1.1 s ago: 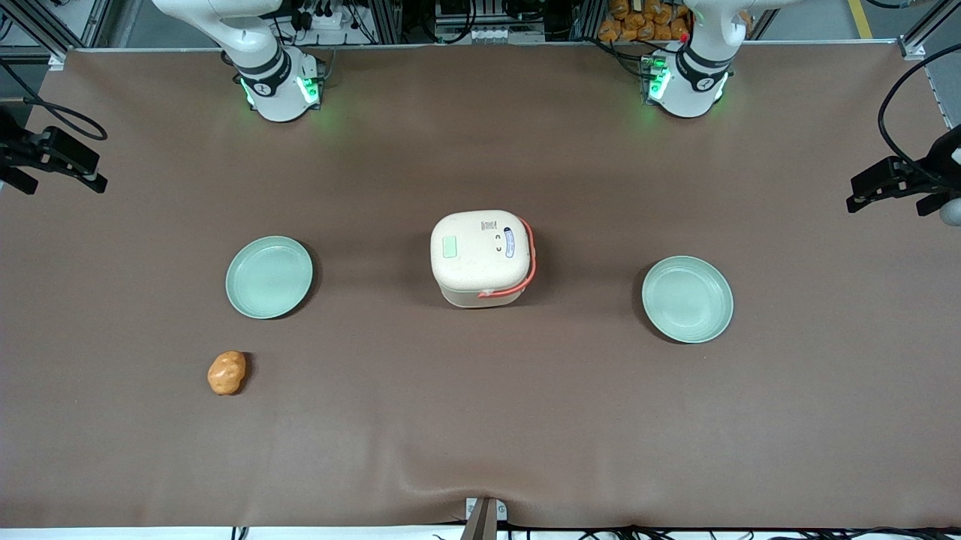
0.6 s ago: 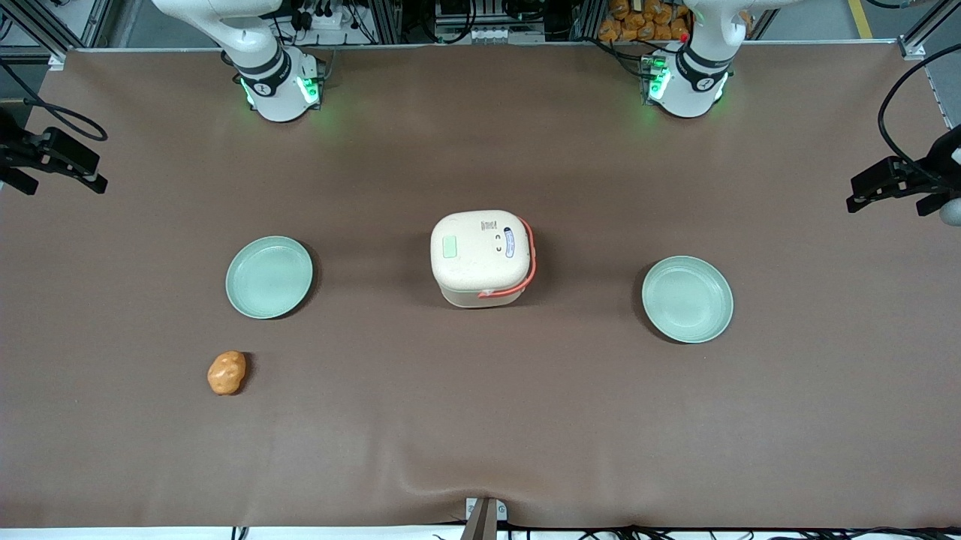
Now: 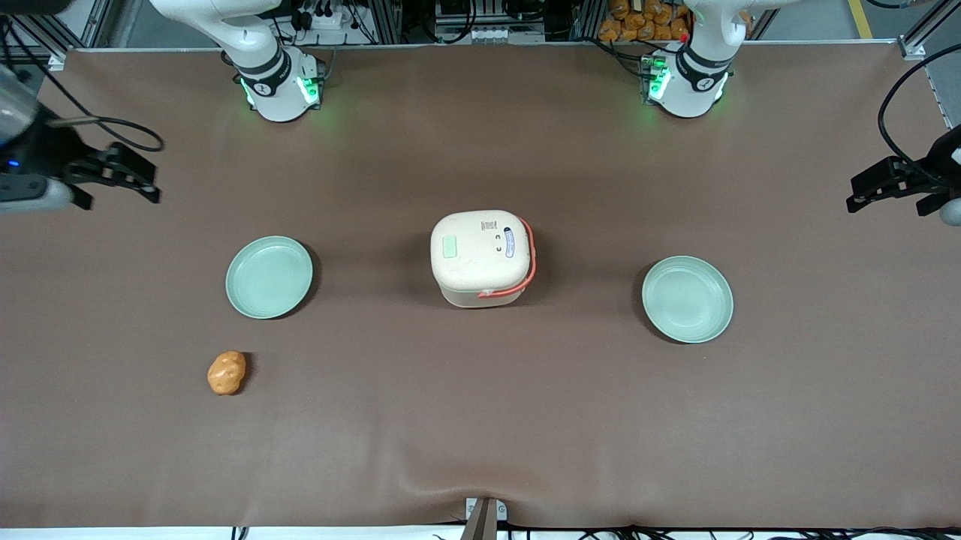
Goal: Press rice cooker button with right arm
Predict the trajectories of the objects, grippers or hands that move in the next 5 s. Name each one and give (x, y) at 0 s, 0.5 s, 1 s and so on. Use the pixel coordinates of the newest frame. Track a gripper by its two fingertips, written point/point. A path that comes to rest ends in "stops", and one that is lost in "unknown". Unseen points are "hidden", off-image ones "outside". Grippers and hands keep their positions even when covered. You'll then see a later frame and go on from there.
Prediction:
white rice cooker lid: (480, 249) (480, 249) (480, 249) (480, 249) (480, 249) (480, 249) (480, 249) (481, 249) (482, 246) (494, 240) (509, 232)
gripper: (95, 205)/(157, 199) (207, 226)/(266, 223) (288, 247)/(339, 245) (364, 254)/(372, 254) (413, 255)/(414, 255) (440, 254)/(440, 254) (451, 248)/(451, 248) (452, 249)/(452, 249) (445, 249)/(446, 249) (401, 235)/(404, 235) (256, 232)/(301, 235)

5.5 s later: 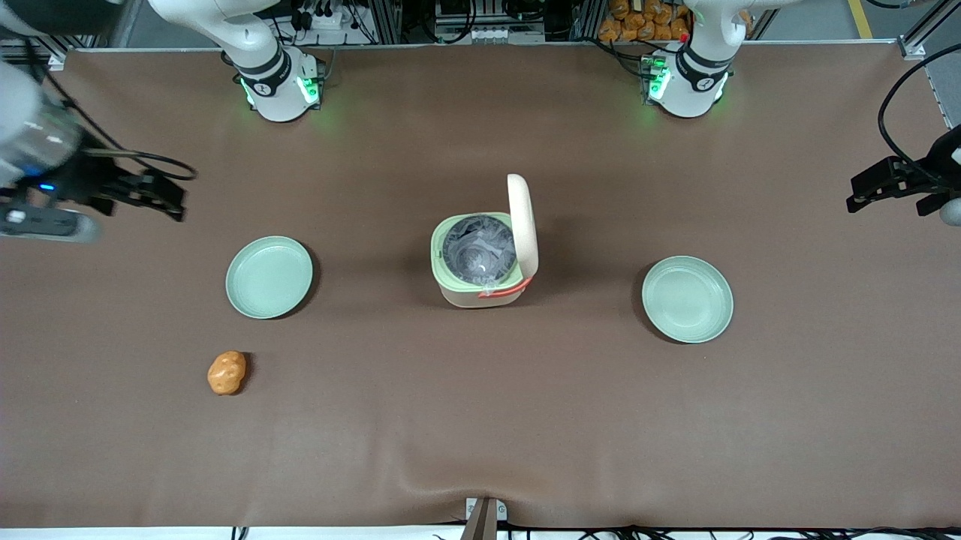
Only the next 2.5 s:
gripper: (112, 210)/(176, 215) (61, 207)/(123, 212) (72, 187)/(132, 191) (71, 186)/(132, 185) (57, 190)/(121, 184) (57, 190)/(121, 183)

